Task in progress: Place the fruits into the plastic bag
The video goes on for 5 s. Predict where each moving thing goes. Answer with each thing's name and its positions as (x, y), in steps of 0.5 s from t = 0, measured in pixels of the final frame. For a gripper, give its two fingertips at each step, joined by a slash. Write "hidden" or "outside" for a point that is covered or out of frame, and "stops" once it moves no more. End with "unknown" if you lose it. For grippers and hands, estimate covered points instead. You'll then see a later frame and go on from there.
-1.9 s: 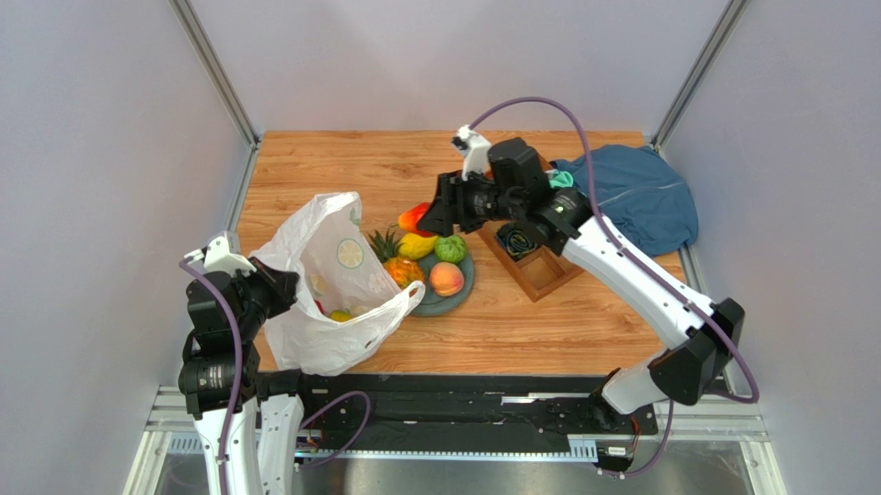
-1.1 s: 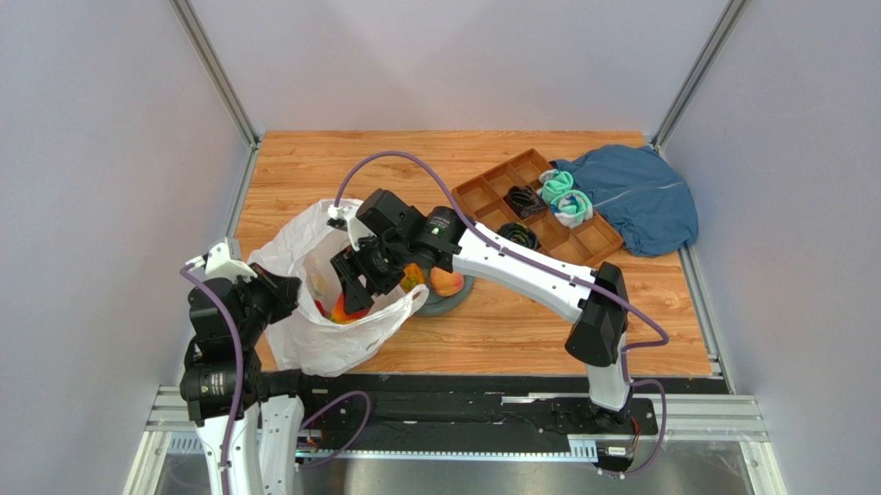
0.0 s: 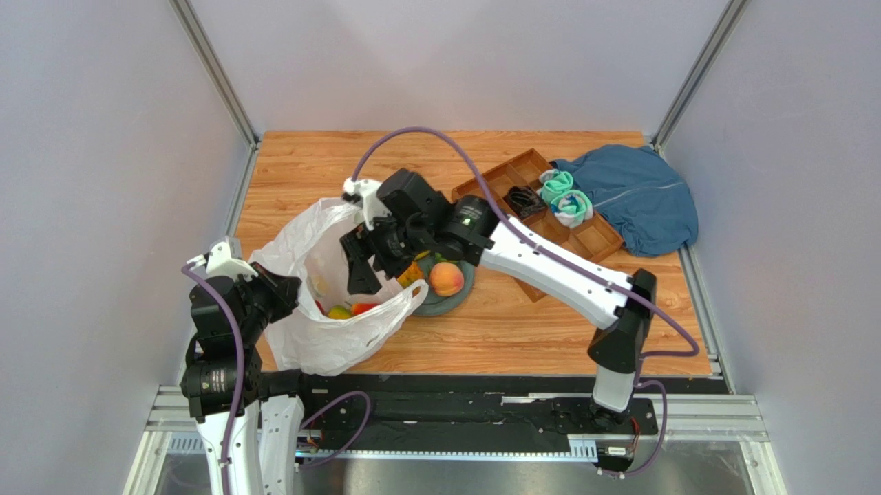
round green fruit: hidden (450, 249) (450, 249) (450, 249) (450, 249) (452, 250) (452, 252) (454, 252) (454, 230) (413, 237) (369, 273)
robot's right gripper: (352, 287)/(376, 266) (421, 237)/(449, 229) (429, 250)/(461, 240) (430, 249)/(462, 240) (434, 247)/(466, 238) (437, 253)/(468, 244) (439, 256)/(467, 247) (441, 256)/(467, 247) (443, 234)/(470, 225) (403, 237)/(427, 228) (355, 287)/(376, 271)

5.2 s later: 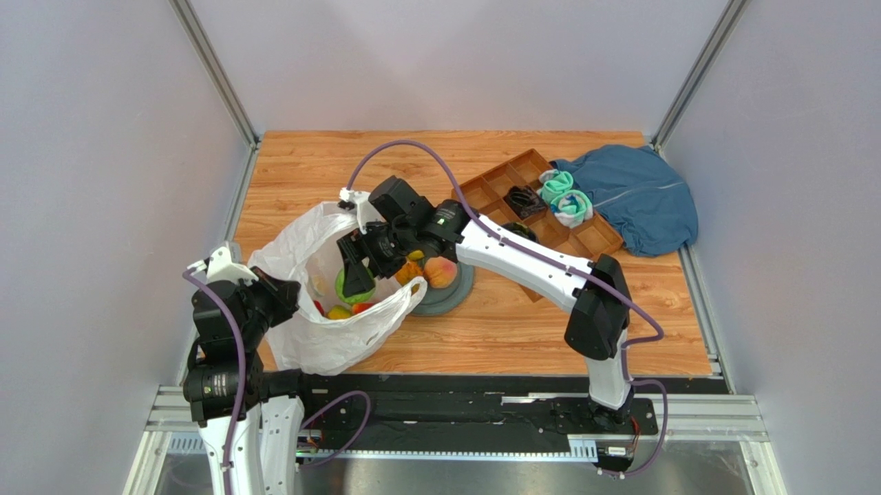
round green fruit: (355, 285) (347, 309) hidden hidden hidden hidden hidden hidden hidden hidden hidden
robot's right gripper: (347, 292)/(368, 276) (336, 310)/(360, 290) (336, 310)/(361, 290) (352, 292)/(377, 266) (417, 244)/(448, 234) (430, 266)/(459, 261) (424, 273)/(452, 269) (423, 274)/(451, 271) (432, 272)/(446, 270) (444, 270)/(456, 267) (430, 264)/(458, 258)

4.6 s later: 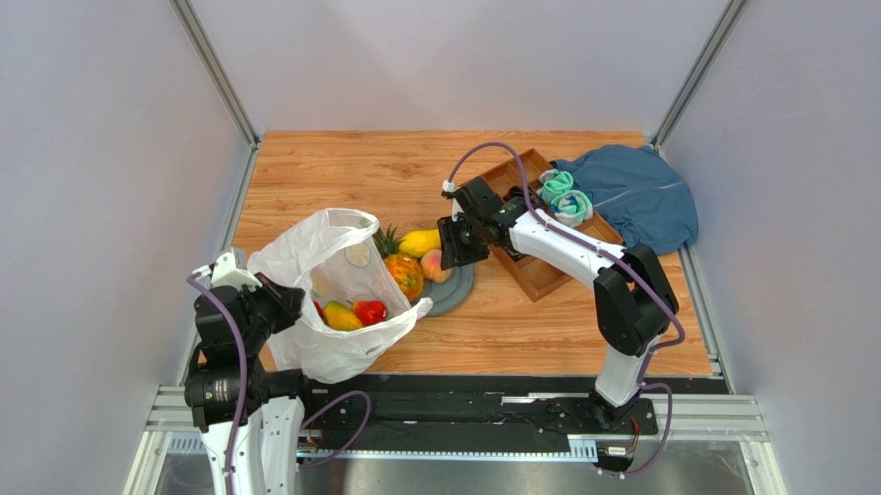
peach: (436, 265) (437, 266) (438, 267) (443, 260) (449, 242) (411, 248) (370, 271) (343, 299) (341, 319) (332, 319) (329, 320)
robot's right gripper: (443, 268)/(458, 264) (426, 263)/(455, 259) (424, 268)/(453, 267) (427, 267)/(451, 266) (436, 245)/(462, 243) (404, 250)/(429, 243) (365, 282)/(385, 269) (334, 308)/(352, 294) (331, 314)/(354, 294) (351, 307)/(370, 286) (364, 276)/(381, 260)

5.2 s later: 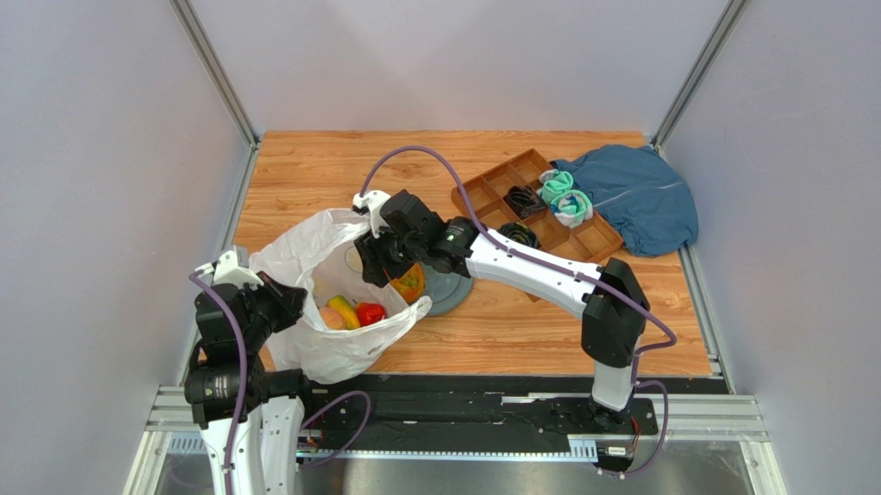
white plastic bag: (332, 297) (332, 296) (332, 297) (330, 297) (320, 291) (304, 272) (307, 288) (307, 295) stops
peach: (329, 320) (329, 320) (329, 320) (328, 320) (321, 320) (315, 320) stops
yellow-green starfruit: (344, 312) (344, 312) (343, 312) (340, 311) (334, 306) (337, 290) hidden (340, 304) stops
dark red fruit: hidden hidden hidden hidden (308, 303) (312, 290) (323, 290) stops
robot's left gripper: (304, 290)/(304, 290) (304, 290)/(304, 290) (304, 290)/(304, 290) (302, 290)/(302, 290) (287, 288)/(287, 288) (250, 278)/(250, 278) (264, 288)/(264, 288) (272, 296)/(272, 296) stops
robot's right gripper: (365, 278)/(381, 264) (364, 266)/(379, 255) (370, 269)/(382, 259) (368, 263)/(369, 263) (350, 246)/(350, 246) (327, 212)/(328, 212) (323, 216)/(324, 216) (312, 239)/(343, 219) (380, 210)/(414, 195) (397, 244)/(427, 233) (374, 239)/(398, 229)

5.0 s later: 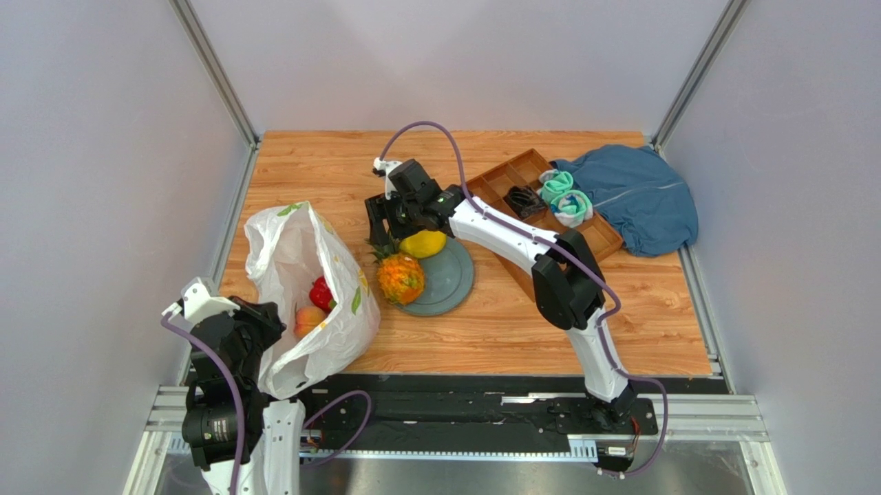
toy pineapple: (396, 269) (399, 269) (401, 271) (400, 276) (405, 261) (396, 236) (344, 258) (301, 281) (307, 302) (326, 313) (329, 315)
robot's right gripper: (373, 240)/(397, 231) (373, 244)/(395, 236) (379, 247)/(387, 244) (374, 249)/(376, 248) (379, 231)/(381, 231) (381, 172)/(382, 172) (310, 212)/(311, 212) (265, 231)/(266, 230) (283, 254)/(285, 252) (301, 295)/(302, 294) (286, 296)/(287, 294)

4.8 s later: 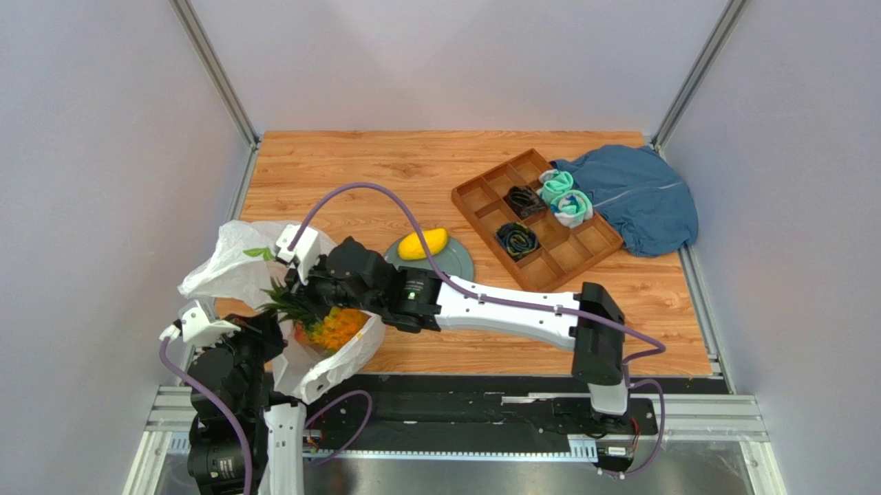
white plastic bag: (295, 304) (309, 302) (319, 300) (323, 296) stops
robot's right gripper: (284, 294)/(285, 292) (304, 291)/(305, 289) (295, 297)/(315, 272) (285, 306)/(302, 280) (293, 284)/(306, 251) (406, 187)/(427, 189) (433, 221)/(458, 232) (427, 234)/(452, 249) (427, 231)/(449, 251) (427, 237)/(449, 259) (430, 222)/(458, 234)

